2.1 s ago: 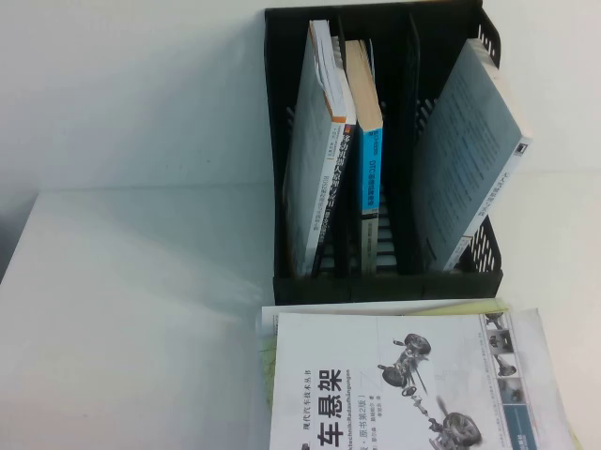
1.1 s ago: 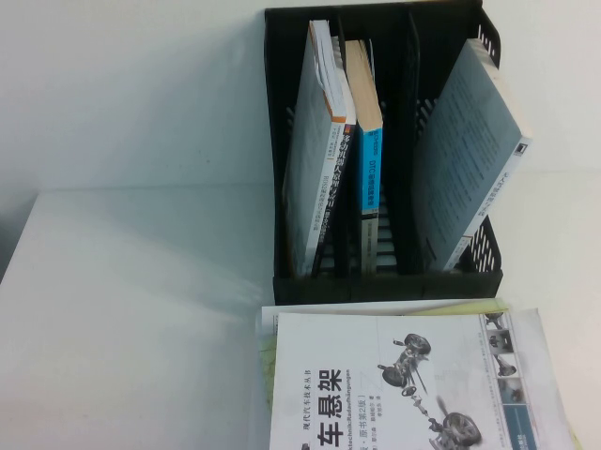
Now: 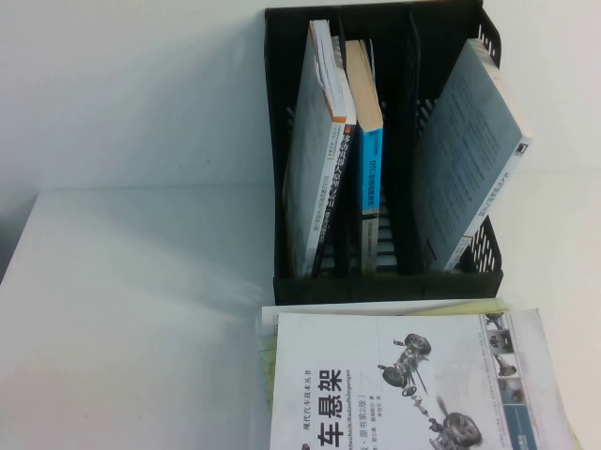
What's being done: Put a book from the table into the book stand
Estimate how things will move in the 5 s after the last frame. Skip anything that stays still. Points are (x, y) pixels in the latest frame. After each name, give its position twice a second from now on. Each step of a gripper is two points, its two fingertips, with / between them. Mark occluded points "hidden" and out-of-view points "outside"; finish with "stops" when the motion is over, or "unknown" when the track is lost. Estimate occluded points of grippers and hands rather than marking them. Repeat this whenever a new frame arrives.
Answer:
white book with car suspension cover: (415, 399) (415, 399) (415, 399) (415, 399) (415, 399) (415, 399) (415, 399) (413, 398) (397, 396) (360, 393) (347, 393)
robot's left gripper: outside outside outside outside outside (15, 333)/(15, 333) (142, 310)/(142, 310) (194, 346)/(194, 346) (187, 362)/(211, 345) (196, 404)/(226, 378) (233, 407)/(255, 375)
robot's right gripper: outside outside outside outside outside outside outside (580, 414)/(580, 414) (546, 409)/(546, 409) (491, 398)/(491, 398) (481, 390)/(481, 390)

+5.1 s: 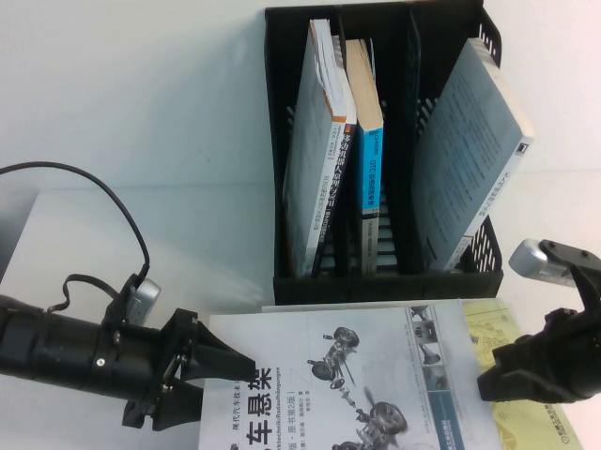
white book with car suspension cover: (346, 393) (346, 385) (362, 366) (369, 296) (378, 169) (401, 94) (388, 76) (370, 64) (361, 106) (367, 132) (374, 141)
robot's left gripper: (234, 407)/(255, 376) (240, 395)/(247, 385) (254, 336)/(266, 332) (351, 269)/(366, 269) (349, 53)/(366, 49) outside outside outside outside (351, 15)/(366, 16) outside
robot's right gripper: (480, 389)/(480, 389) (481, 386)/(481, 386) (497, 334)/(497, 334) (509, 332)/(509, 332) (589, 323)/(589, 323) outside stops

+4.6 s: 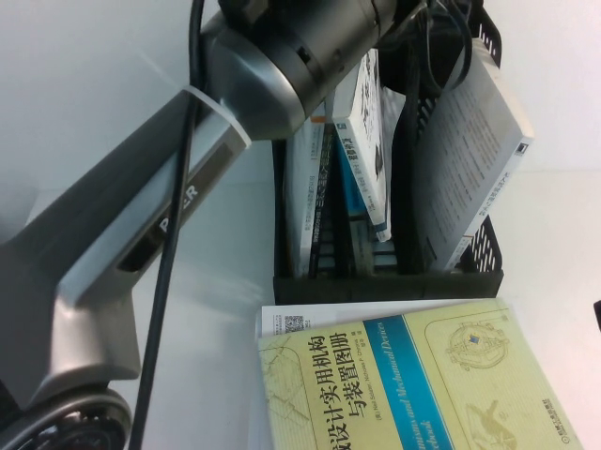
white book with car suspension cover: (369, 136) (375, 142) (380, 148) (385, 153) stops
robot's left gripper: (349, 15)/(364, 17) outside outside (284, 28)/(284, 28) (270, 205)/(270, 205) (216, 239)/(216, 239) (5, 283)/(5, 283) outside outside outside outside
robot's right gripper: (599, 317)/(599, 317) (599, 317)/(599, 317) outside outside outside outside outside outside outside outside outside

